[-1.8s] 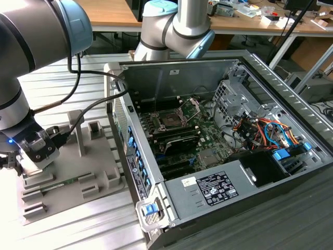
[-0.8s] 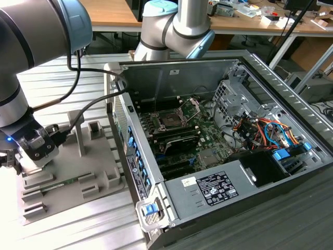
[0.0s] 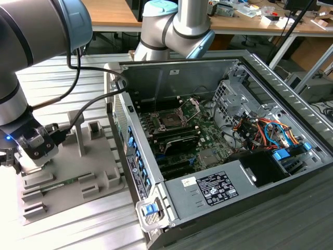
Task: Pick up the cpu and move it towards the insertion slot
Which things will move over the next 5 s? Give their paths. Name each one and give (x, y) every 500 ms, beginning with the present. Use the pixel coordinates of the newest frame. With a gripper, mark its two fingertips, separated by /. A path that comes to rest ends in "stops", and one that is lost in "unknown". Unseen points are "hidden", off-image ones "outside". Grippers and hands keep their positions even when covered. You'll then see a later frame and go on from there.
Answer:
cpu chip: (33, 165) (32, 164) (32, 164) (31, 163) (31, 162) (31, 162) (30, 161) (30, 160) stops
gripper: (44, 160)/(21, 167) (44, 159)/(20, 167) (44, 159)/(20, 166) (43, 158)/(19, 166) (43, 157)/(19, 165) (43, 157)/(19, 164) (42, 156)/(18, 164) stops

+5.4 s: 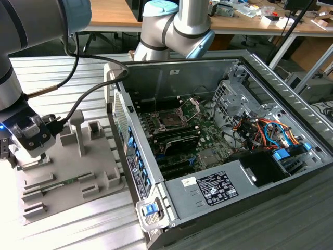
cpu chip: (29, 158) (28, 157) (28, 157) (27, 156) (27, 156) (27, 155) (26, 154) (26, 153) stops
gripper: (41, 154)/(17, 161) (41, 153)/(16, 161) (41, 153)/(16, 160) (40, 152)/(15, 160) (40, 151)/(15, 159) (40, 151)/(15, 158) (40, 150)/(14, 158) (39, 150)/(14, 157) stops

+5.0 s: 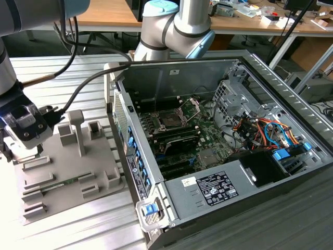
cpu chip: (24, 152) (24, 151) (23, 150) (23, 149) (22, 148) (22, 147) (21, 145) (20, 144) (19, 143) stops
gripper: (39, 148)/(13, 155) (38, 147)/(12, 155) (38, 146)/(12, 154) (37, 145)/(11, 153) (37, 144)/(10, 152) (37, 143)/(10, 151) (36, 142)/(8, 149) (35, 140)/(8, 148) (35, 139)/(7, 147) stops

